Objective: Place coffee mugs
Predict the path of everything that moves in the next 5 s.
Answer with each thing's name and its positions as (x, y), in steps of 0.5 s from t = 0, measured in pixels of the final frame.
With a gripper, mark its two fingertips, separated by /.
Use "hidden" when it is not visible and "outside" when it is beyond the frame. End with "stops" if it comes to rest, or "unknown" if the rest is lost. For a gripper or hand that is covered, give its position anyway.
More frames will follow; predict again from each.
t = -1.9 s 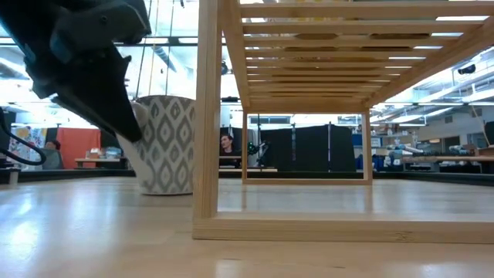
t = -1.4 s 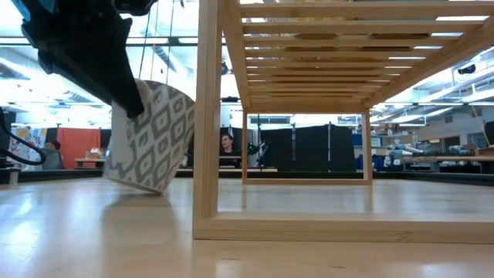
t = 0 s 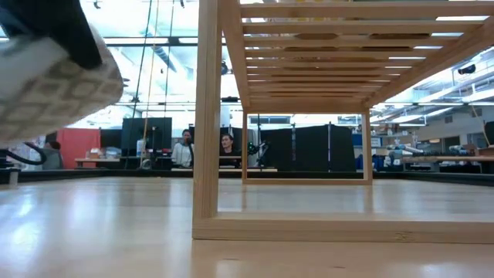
robot's left gripper: (97, 70)/(98, 67) outside outside outside outside outside outside outside outside outside outside

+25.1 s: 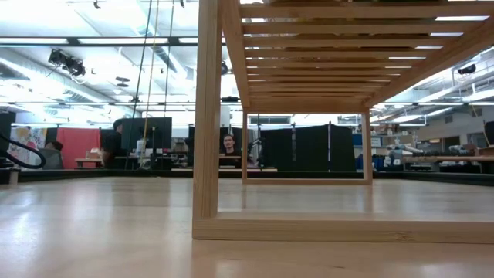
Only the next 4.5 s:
robot's left gripper: outside outside outside outside outside outside outside (138, 8)/outside stops

